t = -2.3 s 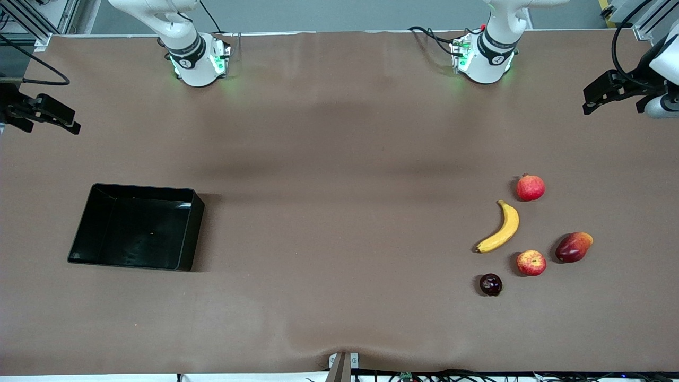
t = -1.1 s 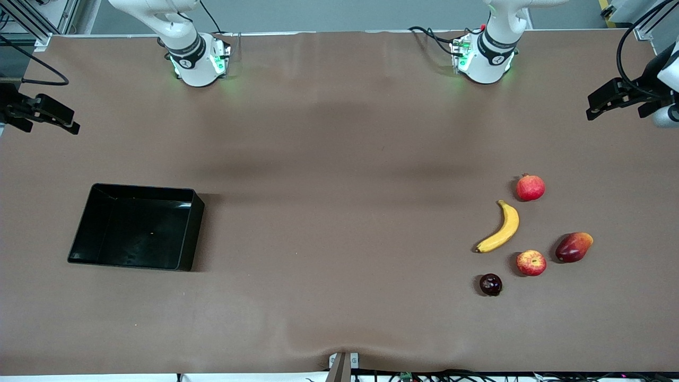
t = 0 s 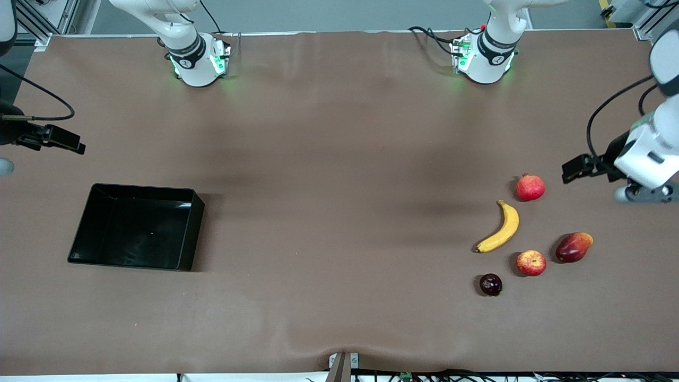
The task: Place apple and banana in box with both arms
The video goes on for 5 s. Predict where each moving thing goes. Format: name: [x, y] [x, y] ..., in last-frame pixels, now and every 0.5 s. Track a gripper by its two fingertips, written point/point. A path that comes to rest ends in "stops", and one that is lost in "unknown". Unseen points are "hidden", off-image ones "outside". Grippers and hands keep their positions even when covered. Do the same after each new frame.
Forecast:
black box: [137, 227] [137, 227] [137, 227] [137, 227] [137, 227] [137, 227] [137, 227] [135, 228] [133, 229] [189, 227] [270, 218]
robot's left gripper: [565, 180]/[607, 179] [567, 198]/[608, 196] [573, 207]/[613, 205] [575, 225]/[614, 228] [553, 240]/[587, 248] [545, 253]/[578, 263] [528, 258]/[558, 267] [523, 262]/[552, 270] [517, 260]/[546, 269] [520, 256]/[545, 264] [524, 256]/[549, 264]
robot's right gripper: [42, 146]/[82, 150] [43, 163]/[82, 166] [36, 189]/[70, 192] [44, 199]/[76, 202] [51, 213]/[81, 216] [77, 219]/[105, 220] [89, 221]/[107, 221] [95, 226]/[96, 226] [87, 232]/[88, 232] [136, 231]/[137, 231] [210, 219]/[211, 219]

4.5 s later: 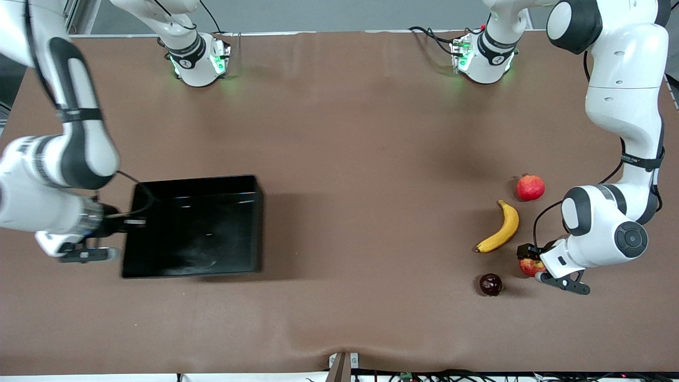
black box: [194, 227] [277, 217] [339, 208] [358, 204] stops
red-yellow apple: [534, 264] [534, 256] [525, 243] [488, 229] [459, 222] hidden hidden hidden [381, 195] stops
robot's left gripper: [521, 257]/[545, 264] [524, 255]/[549, 263] [512, 233]/[539, 239] [472, 219]/[498, 222] [420, 211]/[445, 209] [379, 202]/[402, 195] [369, 198]/[390, 190] [366, 201]/[391, 191] [397, 218]/[424, 203] [480, 217]/[508, 194] [528, 207]/[558, 183]
robot's right gripper: [144, 230]/[144, 230] [217, 217]/[218, 217] [292, 206]/[293, 206] [308, 201]/[309, 201] [306, 202]/[319, 202] [283, 212]/[312, 213] [238, 221]/[269, 222] [187, 229]/[219, 228] [177, 226]/[209, 224] [157, 218]/[191, 217] [115, 199]/[151, 195]

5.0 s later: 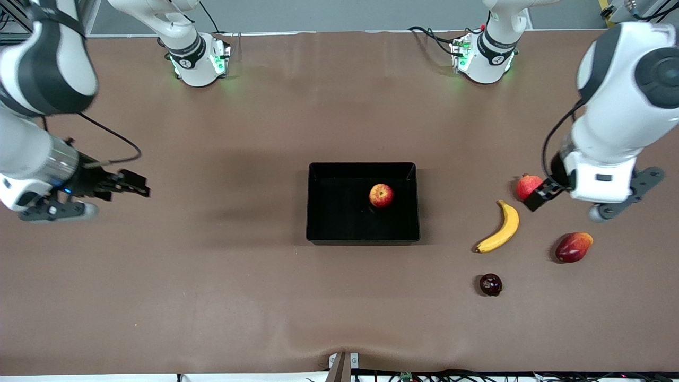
yellow banana: [502, 227] [502, 227] [502, 227] [502, 227] [502, 227] [497, 226] [488, 225] [479, 224] [446, 216] [406, 205] [367, 201]
robot's left gripper: [533, 206]/[564, 182] [568, 185]/[606, 165] [595, 176]/[635, 164] [566, 204]/[601, 201] [515, 218]/[545, 223] [507, 225]/[534, 237] [500, 229]/[518, 238] [481, 227]/[492, 232] [476, 208]/[489, 213] [418, 201]/[432, 202] [368, 198]/[380, 195]
robot's right gripper: [110, 196]/[146, 192] [61, 152]/[101, 149] [43, 122]/[85, 122] [41, 121]/[83, 121] [33, 121]/[77, 121] [32, 114]/[77, 114] [32, 114]/[75, 116] [40, 120]/[81, 123] [29, 120]/[73, 123] [32, 122]/[75, 123] [34, 129]/[76, 132]

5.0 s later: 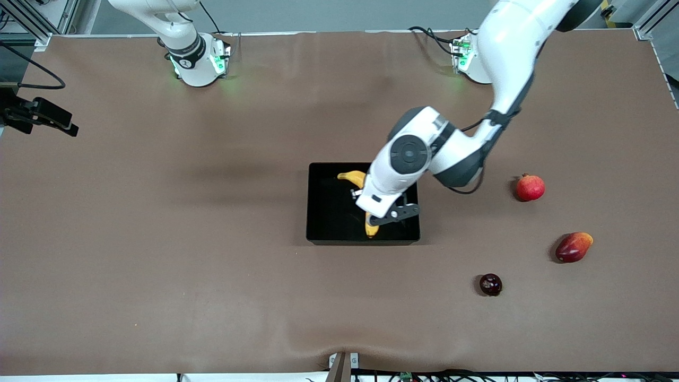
yellow banana: [363, 201] [346, 204] [341, 210] stops
robot's left gripper: [365, 198]/[377, 195] [346, 201]/[358, 197] [340, 206]/[351, 203] [339, 216]/[363, 209] [420, 223]/[455, 210] [512, 202]/[550, 185] [571, 167]/[615, 154] [623, 132]/[670, 124] [610, 114]/[657, 109] [608, 103]/[656, 99] [607, 102]/[655, 97]

